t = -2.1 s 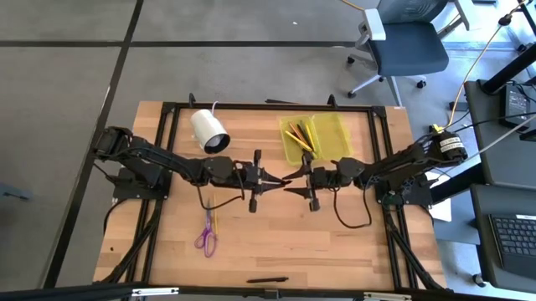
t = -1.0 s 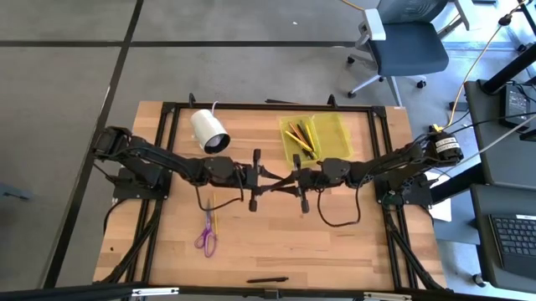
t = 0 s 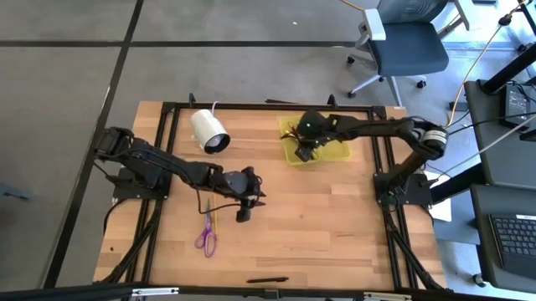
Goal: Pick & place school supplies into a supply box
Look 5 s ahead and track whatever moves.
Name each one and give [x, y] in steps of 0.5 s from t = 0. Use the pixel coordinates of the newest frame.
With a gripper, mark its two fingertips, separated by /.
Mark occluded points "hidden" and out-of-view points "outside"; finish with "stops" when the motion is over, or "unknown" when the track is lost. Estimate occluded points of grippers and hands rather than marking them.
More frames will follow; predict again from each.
black pen: [268, 280] [268, 280] [268, 280] [268, 280] [268, 280] [268, 280] [268, 280] [268, 280] [271, 275] [276, 264] [280, 253]
robot's left gripper: [266, 197]/[265, 204] [264, 202]/[263, 209] [264, 217]/[263, 224] [255, 252]/[253, 259] [255, 273]/[252, 281] [254, 277]/[252, 285] [254, 275]/[252, 283] [255, 278]/[252, 286] [257, 270]/[257, 273] [264, 257]/[264, 258] [267, 250]/[268, 251]
robot's right gripper: [299, 145]/[300, 145] [298, 150]/[300, 147] [298, 143]/[301, 139] [292, 212]/[291, 206] [290, 233]/[290, 227] [290, 235]/[290, 229] [290, 235]/[290, 229] [290, 235]/[290, 229] [291, 241]/[291, 235] [292, 256]/[291, 251] [292, 255]/[291, 249]

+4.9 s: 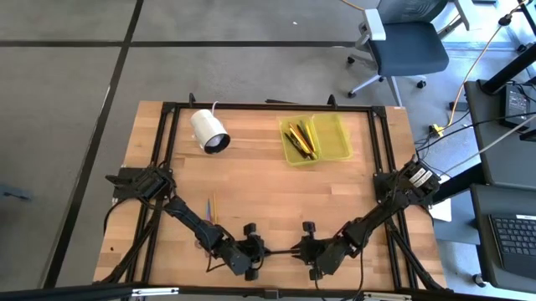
black pen: [280, 253] [280, 253] [280, 253] [281, 253] [281, 251] [280, 249] [281, 248] [287, 212] [293, 175] [295, 145] [297, 140]
robot's left gripper: [268, 250]/[268, 251] [267, 251]/[267, 252] [267, 251]/[267, 252] [268, 252]/[268, 253] [270, 250]/[270, 251] [270, 250]/[270, 254] [269, 250]/[269, 254] [248, 237]/[248, 241] [243, 240]/[244, 244] [231, 238]/[233, 241] [219, 222]/[221, 224]
robot's right gripper: [292, 255]/[291, 249] [292, 255]/[292, 249] [293, 256]/[292, 245] [295, 253]/[295, 243] [297, 250]/[296, 244] [297, 248]/[297, 246] [297, 248]/[297, 246] [300, 237]/[300, 236] [301, 194]/[301, 193] [306, 153]/[307, 152] [304, 150]/[305, 149]

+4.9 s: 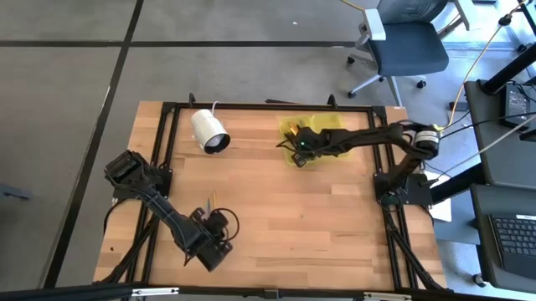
purple scissors: [207, 232] [207, 232] [207, 232] [207, 232] [207, 232] [207, 232] [207, 232] [207, 232] [205, 231] [200, 229] [197, 227]
robot's left gripper: [221, 227]/[223, 230] [218, 216]/[220, 218] [216, 214]/[220, 216] [218, 211]/[222, 213] [218, 205]/[226, 209] [215, 203]/[222, 205] [213, 205]/[219, 206] [214, 208]/[219, 208] [222, 211]/[224, 212] [235, 216]/[236, 217] [254, 220]/[254, 221]
robot's right gripper: [304, 149]/[305, 148] [303, 151]/[305, 149] [290, 146]/[296, 138] [287, 149]/[293, 141] [287, 150]/[292, 140] [285, 149]/[290, 139] [285, 149]/[289, 139] [289, 160]/[291, 150] [300, 180]/[301, 169] [297, 205]/[298, 194] [301, 212]/[300, 201]

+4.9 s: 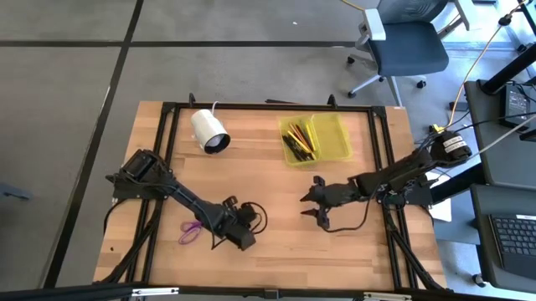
yellow pencil: hidden [258, 223] [266, 218] [275, 216] [282, 215] [285, 215] [286, 216] [286, 217] [295, 195] [302, 154] [298, 138]
robot's left gripper: [251, 220]/[251, 220] [261, 219]/[261, 219] [267, 218]/[267, 219] [281, 216]/[281, 216] [287, 214]/[287, 214] [288, 214]/[288, 214] [288, 215]/[288, 216] [287, 214]/[288, 217] [277, 204]/[277, 209] [248, 206]/[249, 211] [233, 220]/[235, 225]
robot's right gripper: [300, 213]/[300, 202] [299, 211]/[299, 200] [300, 212]/[299, 200] [299, 214]/[297, 203] [296, 218]/[293, 206] [296, 217]/[294, 209] [296, 216]/[295, 213] [296, 215]/[296, 215] [300, 201]/[300, 201] [314, 158]/[315, 158] [312, 143]/[313, 142]

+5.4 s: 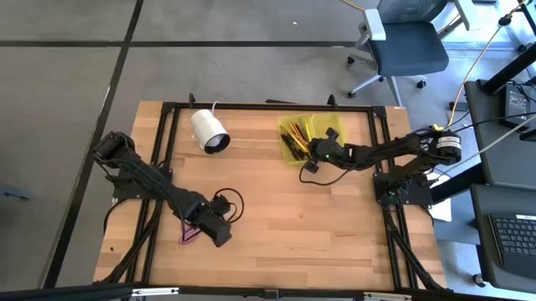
purple scissors: [197, 227] [197, 227] [197, 227] [198, 226] [217, 215] [241, 202] [265, 201] [274, 201] stops
robot's left gripper: [217, 222]/[220, 226] [203, 223]/[207, 227] [192, 228]/[197, 232] [189, 228]/[194, 232] [192, 227]/[194, 229] [229, 207]/[230, 209] [262, 199]/[263, 202] [272, 201]/[271, 204] [273, 202]/[272, 205] stops
robot's right gripper: [308, 145]/[309, 143] [308, 145]/[310, 141] [308, 146]/[310, 142] [307, 147]/[309, 143] [306, 148]/[309, 144] [294, 174]/[294, 169] [296, 190]/[291, 180] [299, 200]/[293, 187] [301, 201]/[295, 191] [292, 209]/[285, 199] [289, 208]/[287, 206]

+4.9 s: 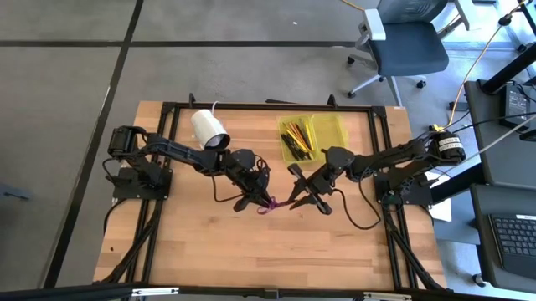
purple scissors: [275, 205] [275, 208] [282, 196] [293, 163] [301, 132] [301, 131] [301, 130] [298, 131] stops
robot's left gripper: [272, 204]/[271, 206] [271, 205]/[269, 208] [269, 195]/[265, 201] [267, 177]/[265, 184] [267, 179]/[265, 186] [267, 178]/[265, 186] [267, 178]/[265, 186] [267, 179]/[265, 186] [273, 166]/[273, 173] [275, 139]/[278, 144] [275, 131]/[279, 135]
robot's right gripper: [289, 209]/[287, 206] [288, 207]/[288, 207] [288, 205]/[288, 205] [292, 163]/[292, 163] [292, 139]/[292, 139] [293, 133]/[293, 133] [293, 138]/[293, 133] [290, 147]/[290, 138] [300, 141]/[304, 133] [325, 125]/[332, 121] [339, 122]/[347, 119]

